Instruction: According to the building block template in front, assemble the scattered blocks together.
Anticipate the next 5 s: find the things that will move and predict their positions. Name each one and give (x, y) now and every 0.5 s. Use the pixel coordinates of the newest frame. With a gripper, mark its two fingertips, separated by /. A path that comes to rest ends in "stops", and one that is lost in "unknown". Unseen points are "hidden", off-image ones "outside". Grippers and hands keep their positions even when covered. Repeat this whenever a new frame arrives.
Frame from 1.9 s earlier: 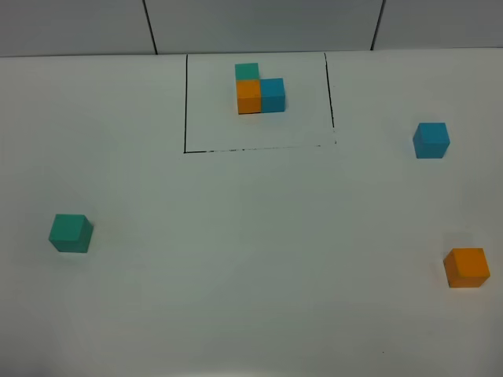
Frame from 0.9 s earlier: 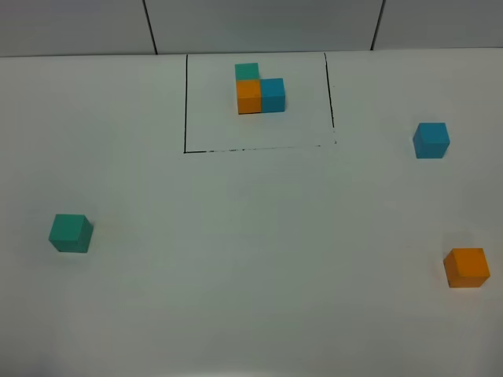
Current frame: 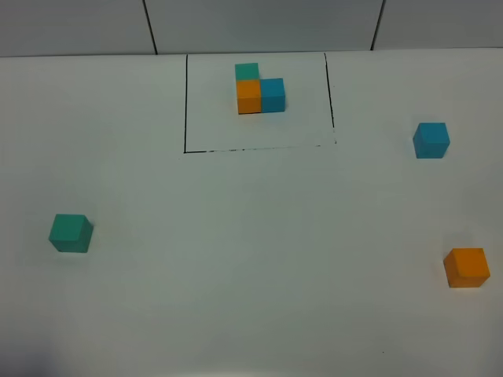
green cube: (71, 233) (71, 233) (71, 233) (71, 233) (71, 233) (71, 233) (72, 234) (91, 231) (178, 177) (253, 166) (259, 171)
left gripper: outside outside (39, 245)/(0, 248) (58, 238)/(4, 241) (84, 238)/(23, 240) (93, 235)/(38, 237) (90, 245)/(50, 244) (104, 244)/(74, 226) (183, 194)/(173, 169) (255, 187)/(252, 159) (257, 194)/(257, 162)

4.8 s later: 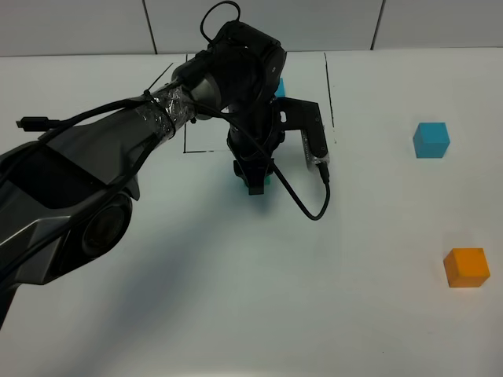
green cube: (257, 168) (261, 174) (264, 179) stops
left gripper: (256, 192)/(255, 160) (259, 198)/(259, 166) (261, 201)/(262, 169) (263, 197)/(262, 160) (268, 172)/(256, 131) (233, 116)/(197, 80) (102, 83)/(63, 56) outside outside outside outside

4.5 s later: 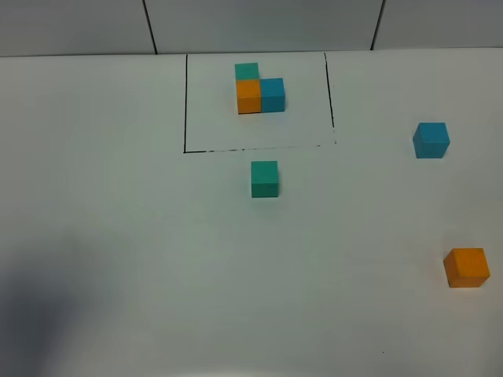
right gripper: outside outside outside outside outside outside outside outside (455, 279)/(501, 278) (449, 265)/(501, 265) (446, 272)/(501, 271)

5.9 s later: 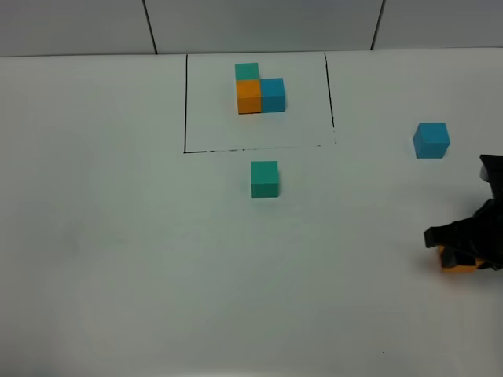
orange cube: (461, 254) (369, 236) (292, 213) (274, 214) (269, 212) (265, 211) (262, 207) (263, 206) stops
right gripper: (446, 264)/(482, 265) (351, 247)/(388, 246) (275, 226)/(310, 223) (257, 227)/(290, 224) (253, 225)/(286, 223) (249, 224)/(281, 222) (246, 220)/(278, 218) (247, 218)/(279, 217) (247, 218)/(279, 217) (248, 217)/(281, 215) (250, 216)/(283, 214)

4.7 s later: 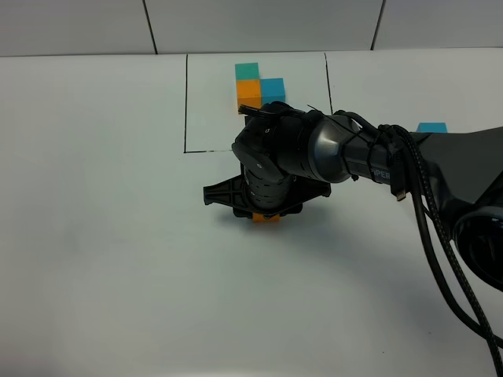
right gripper: (250, 217)/(282, 214) (251, 216)/(283, 214) (242, 221)/(291, 217) (232, 226)/(302, 217) (240, 192)/(316, 174) (336, 158)/(409, 145) (405, 142)/(471, 138) (409, 143)/(472, 140) (409, 143)/(470, 137) (409, 149)/(468, 142) (420, 153)/(463, 147)

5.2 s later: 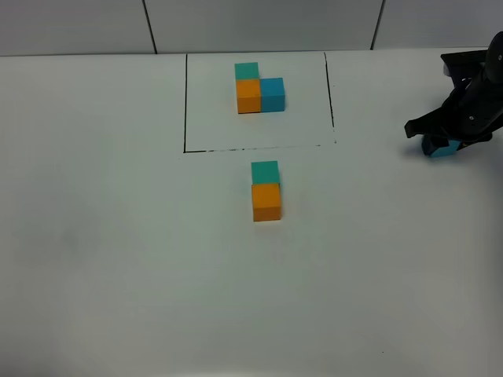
blue cube: (442, 139) (407, 170) (332, 188) (309, 200) (300, 203) (294, 203) stops
right gripper: (428, 153)/(460, 148) (405, 189)/(414, 165) (342, 214)/(338, 180) (322, 226)/(316, 192) (313, 229)/(308, 196) (307, 230)/(303, 196) (305, 230)/(302, 196) (305, 231)/(301, 196) (305, 231)/(301, 196) (345, 174)/(369, 147) (385, 116)/(436, 99)

